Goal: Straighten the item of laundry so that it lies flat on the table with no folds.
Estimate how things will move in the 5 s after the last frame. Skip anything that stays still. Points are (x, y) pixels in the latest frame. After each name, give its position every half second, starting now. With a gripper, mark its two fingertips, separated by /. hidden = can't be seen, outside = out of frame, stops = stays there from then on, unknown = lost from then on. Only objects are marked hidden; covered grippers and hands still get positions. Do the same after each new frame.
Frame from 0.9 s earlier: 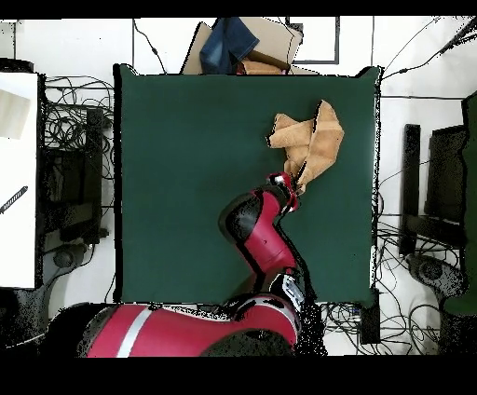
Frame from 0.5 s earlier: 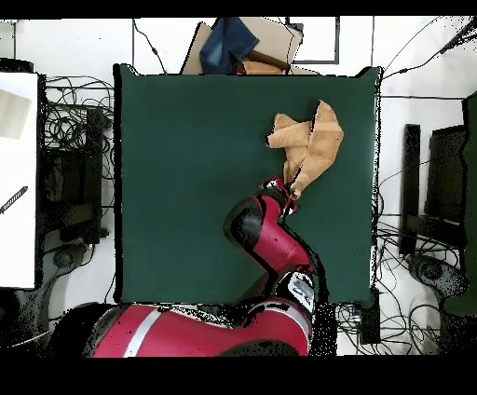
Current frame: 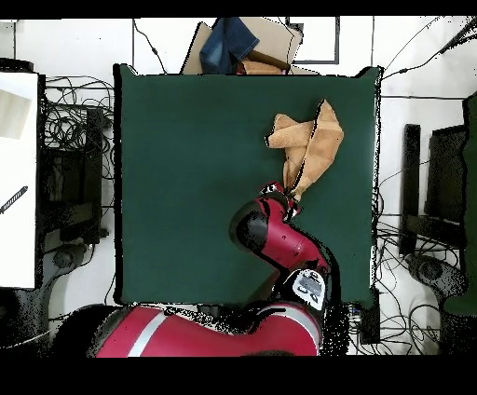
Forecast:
tan towel: (309, 146) (307, 149) (304, 155) (302, 159) (300, 158) (293, 162) (289, 166) (291, 168) (291, 169) stops
red and black robot gripper: (291, 195)/(294, 197) (294, 201)/(297, 204) (291, 207)/(294, 210) (285, 210)/(288, 213) (274, 205)/(277, 208) (259, 206)/(262, 209) (253, 210)/(255, 214) (260, 212)/(262, 216) (266, 213)/(266, 217) (275, 213)/(274, 217) (277, 213)/(276, 216)

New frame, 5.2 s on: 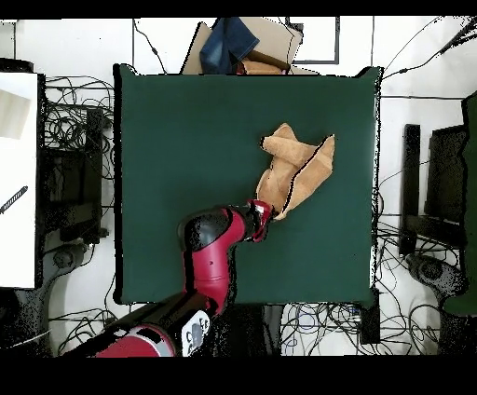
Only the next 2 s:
red and black robot gripper: (277, 212)/(276, 216) (277, 212)/(276, 215) (281, 207)/(281, 211) (287, 200)/(288, 204) (288, 194)/(291, 197)

